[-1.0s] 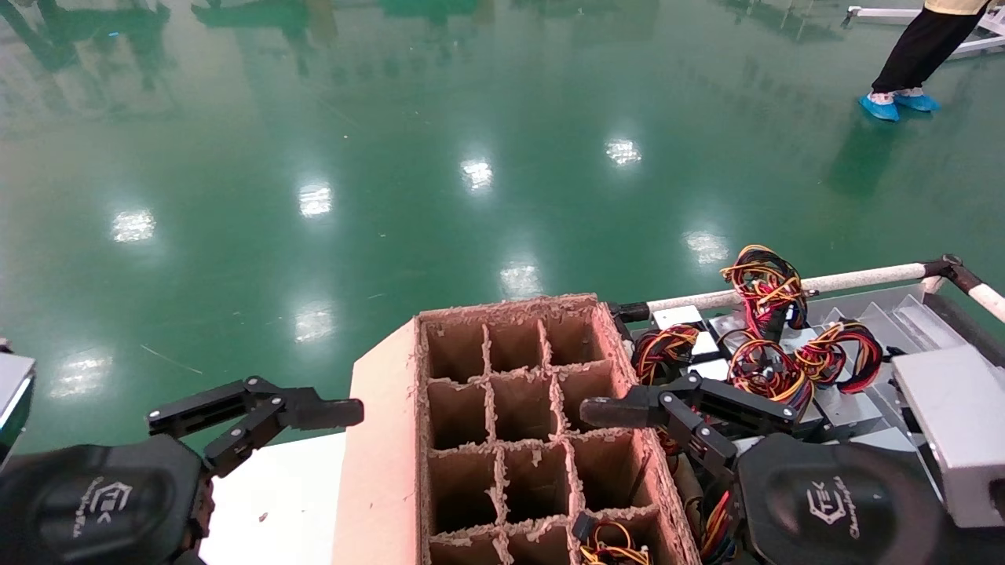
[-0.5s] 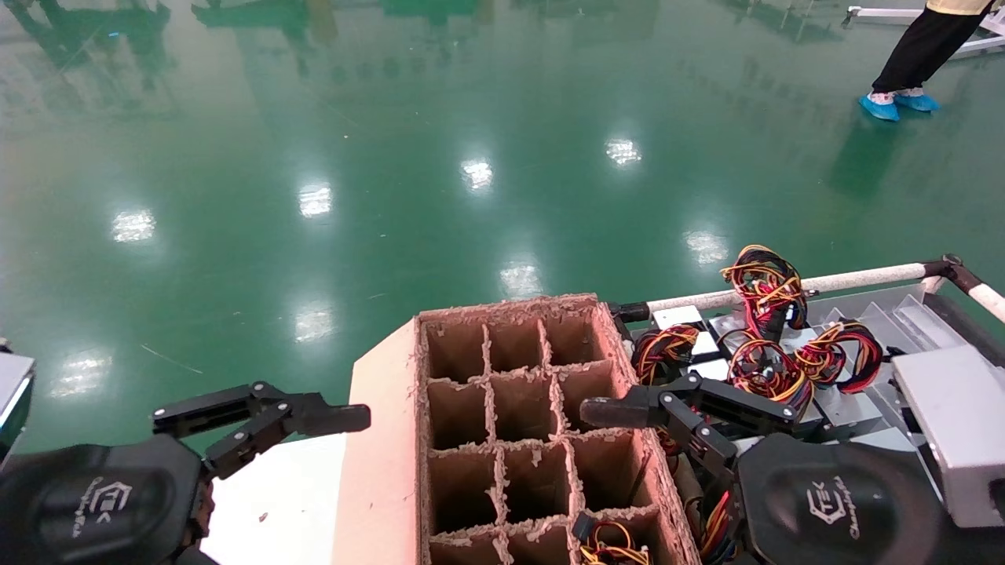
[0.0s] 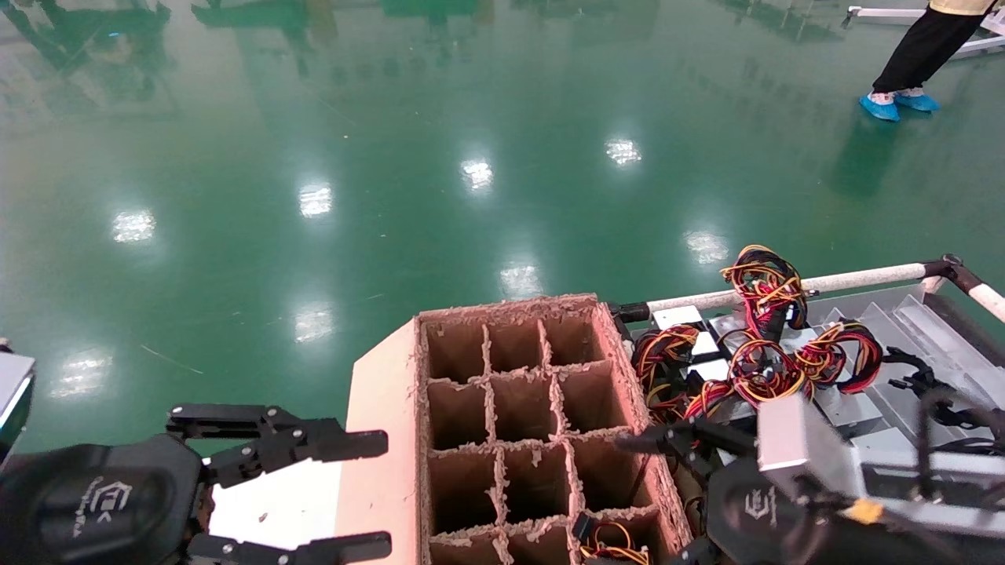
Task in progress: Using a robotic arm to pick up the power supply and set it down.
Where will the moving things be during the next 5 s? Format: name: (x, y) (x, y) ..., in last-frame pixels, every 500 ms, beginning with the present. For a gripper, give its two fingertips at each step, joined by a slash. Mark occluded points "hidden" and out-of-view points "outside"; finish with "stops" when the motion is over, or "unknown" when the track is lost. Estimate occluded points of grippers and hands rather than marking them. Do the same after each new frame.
grey power supply with coloured cables: (616, 549) (616, 549) (616, 549) (617, 551) (619, 551) (629, 523) (694, 468) (847, 451) (945, 487) hidden (974, 535)
left gripper: (386, 443)/(389, 543) (391, 472)/(393, 505) (391, 483)/(391, 496) (391, 483)/(391, 496) (391, 479)/(393, 501) (385, 450)/(388, 535) (375, 425)/(375, 559) (365, 413)/(362, 563) stops
right gripper: (616, 441)/(630, 563) (631, 501)/(644, 563) (597, 530)/(608, 563) (603, 556)/(608, 563) (614, 560)/(617, 563) (614, 483)/(616, 497) (703, 374)/(702, 399) (891, 326)/(888, 362) outside outside outside

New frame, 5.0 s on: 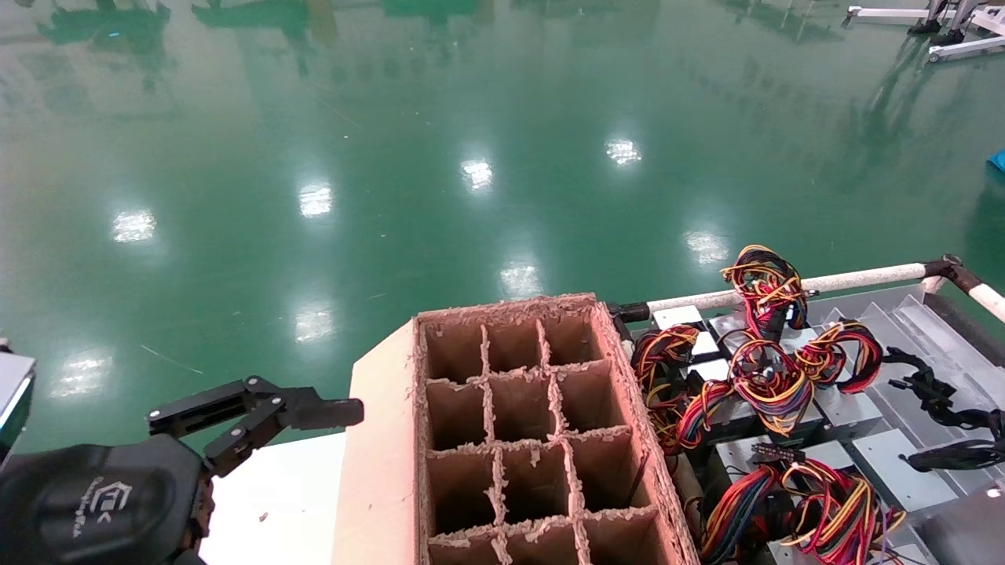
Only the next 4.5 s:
grey power supply with coloured cables: (974, 535) (974, 529) (973, 527) hidden hidden hidden (997, 538) (978, 522) (949, 534) (945, 534)
right gripper: outside outside outside outside outside outside outside outside (947, 495)/(933, 535) (933, 469)/(908, 538)

